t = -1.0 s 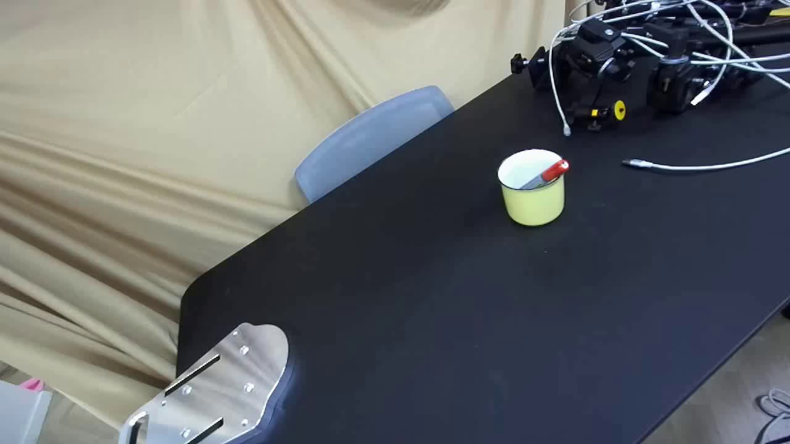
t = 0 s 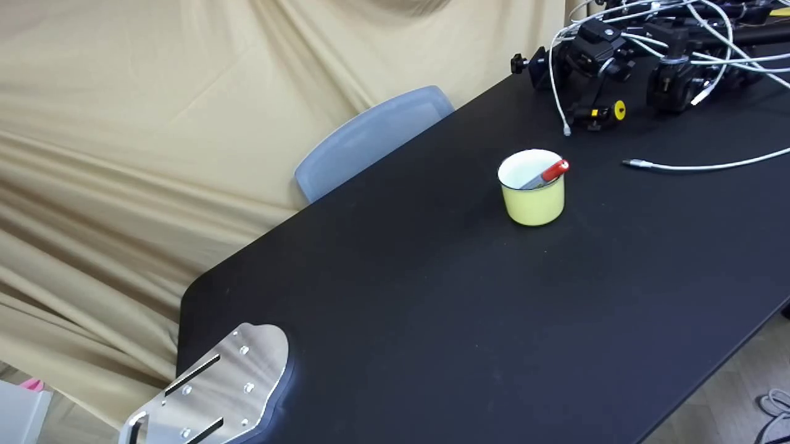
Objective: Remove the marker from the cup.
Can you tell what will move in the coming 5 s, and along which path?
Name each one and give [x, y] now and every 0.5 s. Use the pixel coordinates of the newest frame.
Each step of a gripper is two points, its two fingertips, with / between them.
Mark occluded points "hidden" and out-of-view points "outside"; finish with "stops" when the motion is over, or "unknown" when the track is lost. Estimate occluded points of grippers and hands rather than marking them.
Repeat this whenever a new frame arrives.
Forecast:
gripper: outside outside [590, 5]/[527, 50] [616, 76]/[559, 120] [624, 125]/[573, 167] [605, 119]/[558, 161] [570, 127]/[529, 168] [576, 142]/[536, 181] [571, 158]/[549, 180] [564, 165]/[555, 174] [567, 154]/[558, 163]

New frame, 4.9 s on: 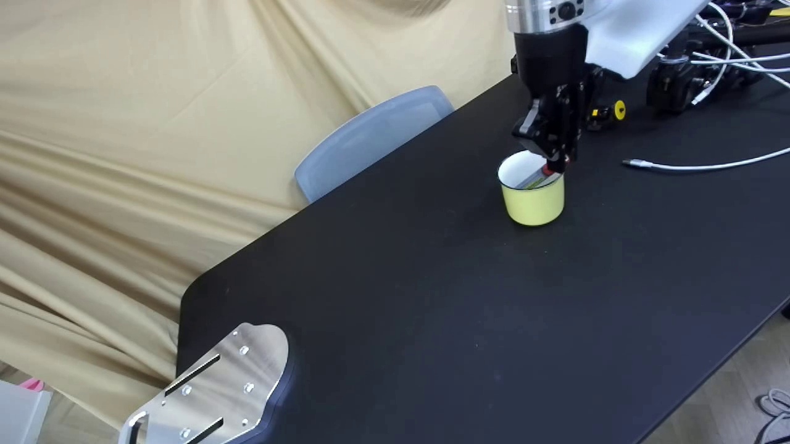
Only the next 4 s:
gray marker with red cap: [539, 175] [552, 125] [581, 85] [603, 90] [621, 119] [614, 140] [606, 155] [615, 181] [607, 186]
gripper: [566, 158]/[557, 167] [584, 99]/[574, 109] [629, 45]/[618, 57] [645, 59]/[634, 69] [659, 99]/[649, 109] [647, 129]/[636, 138] [625, 149]/[611, 156] [646, 151]/[610, 169] [661, 155]/[595, 180]

